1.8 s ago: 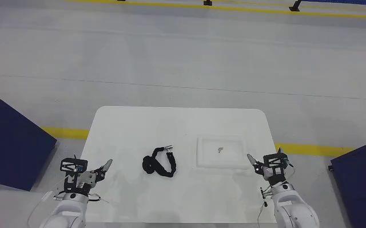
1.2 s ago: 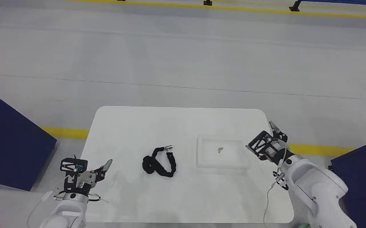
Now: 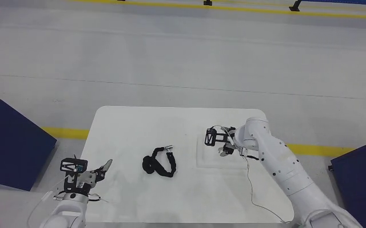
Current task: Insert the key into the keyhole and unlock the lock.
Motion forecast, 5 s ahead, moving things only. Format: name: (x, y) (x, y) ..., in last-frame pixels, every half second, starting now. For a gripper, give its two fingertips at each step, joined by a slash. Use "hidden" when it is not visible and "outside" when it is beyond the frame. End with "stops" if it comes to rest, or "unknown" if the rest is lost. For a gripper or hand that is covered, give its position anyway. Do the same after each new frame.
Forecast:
small silver key: (220, 150) (220, 150) (220, 150) (220, 149) hidden hidden (221, 146) (228, 146) (235, 157) (243, 157) (244, 157)
robot's right gripper: (221, 157)/(225, 128) (219, 159)/(221, 140) (219, 156)/(221, 146) (220, 151)/(220, 151) (223, 147)/(223, 147) (223, 150)/(223, 150) (220, 150)/(220, 150) (228, 144)/(228, 144) (240, 159)/(241, 159) (249, 158)/(249, 158) (251, 158)/(250, 158)

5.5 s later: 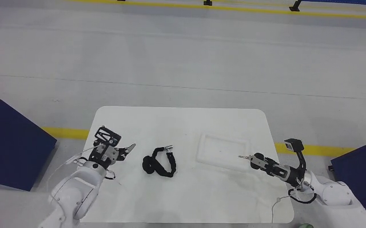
black chain lock with silver cylinder: (160, 162) (160, 162) (160, 162) (160, 162) (160, 162) (159, 160) (157, 151) (156, 145) (160, 153) (171, 165) (179, 172)
robot's left gripper: (104, 127)/(137, 145) (142, 125)/(161, 151) (152, 133)/(168, 158) (154, 139)/(166, 159) (154, 144)/(162, 155) (156, 150)/(157, 152) (155, 136)/(156, 136) (150, 130)/(151, 130) (160, 143)/(160, 144) (162, 147)/(163, 147) (183, 166)/(183, 166)

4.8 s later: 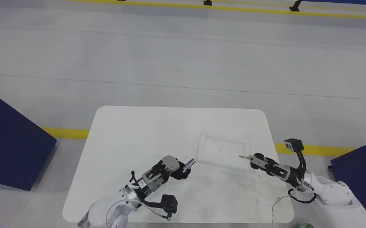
small silver key: (244, 157) (244, 157) (236, 161) (228, 165) (220, 170) (214, 167) (208, 167) (206, 165) (204, 164) stops
black chain lock with silver cylinder: (178, 169) (180, 177) (180, 174) (180, 172) (180, 170) stops
robot's left gripper: (178, 159)/(178, 160) (182, 164)/(182, 165) (184, 164)/(184, 165) (180, 154)/(180, 154) (180, 153)/(180, 154) stops
robot's right gripper: (251, 158)/(250, 158) (251, 158)/(250, 158) (238, 167)/(238, 167) (230, 172)/(230, 172) (227, 170)/(227, 170) (220, 169)/(220, 169) (215, 168)/(215, 168) (212, 166)/(212, 166) (210, 165)/(210, 165) stops

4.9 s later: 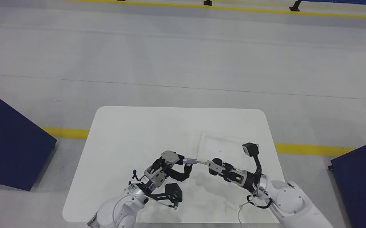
robot's right gripper: (208, 164)/(208, 164) (208, 165)/(208, 165) (206, 165)/(206, 165) (204, 166)/(204, 166) (203, 166)/(203, 166) (201, 168)/(201, 168) (204, 168)/(202, 166) (212, 164)/(210, 163) (208, 165)/(208, 165) (205, 167)/(205, 167) (205, 168)/(205, 168)

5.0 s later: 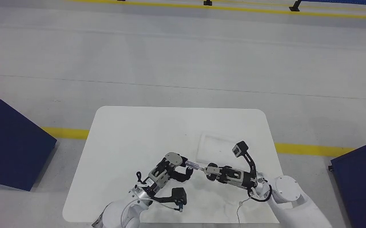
small silver key: (201, 169) (202, 168) (202, 168) (202, 168) (202, 168) (202, 168) (202, 168) (202, 168) (205, 170) (205, 168) (195, 153)
black chain lock with silver cylinder: (181, 169) (181, 170) (181, 170) (181, 170) (181, 170) (181, 170) (182, 172) (183, 173) (183, 173) (182, 172) (173, 162)
robot's left gripper: (181, 154)/(181, 155) (181, 155)/(181, 155) (181, 155)/(181, 155) (181, 155)/(181, 155) (181, 155)/(181, 155) (181, 155)/(181, 155) (181, 155)/(181, 155) (181, 155)/(181, 155) (181, 155)/(181, 155) (181, 155)/(181, 155) (166, 138)/(167, 138)
robot's right gripper: (205, 168)/(205, 168) (204, 167)/(204, 167) (206, 165)/(206, 166) (205, 167)/(205, 167) (205, 166)/(205, 167) (204, 168)/(204, 168) (204, 167)/(204, 167) (204, 167)/(204, 167) (217, 145)/(208, 179) (237, 150)/(222, 176) (238, 151)/(222, 176)

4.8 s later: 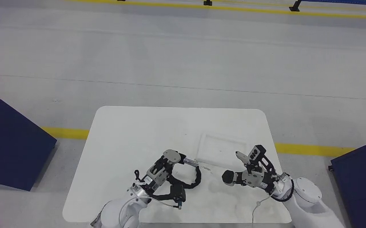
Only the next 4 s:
small silver key: (204, 168) (181, 130) (179, 127) (175, 134) (171, 146) (170, 152) (170, 156) (170, 159) (170, 159)
black chain lock with silver cylinder: (181, 172) (160, 146) (153, 142) (149, 143) (147, 146) stops
robot's left gripper: (179, 152)/(179, 152) (153, 116)/(153, 117) (153, 103)/(153, 103) (154, 123)/(154, 123) (155, 137)/(155, 137) (154, 141)/(154, 142) (154, 143)/(154, 143) (157, 132)/(149, 152) (153, 134)/(150, 157)

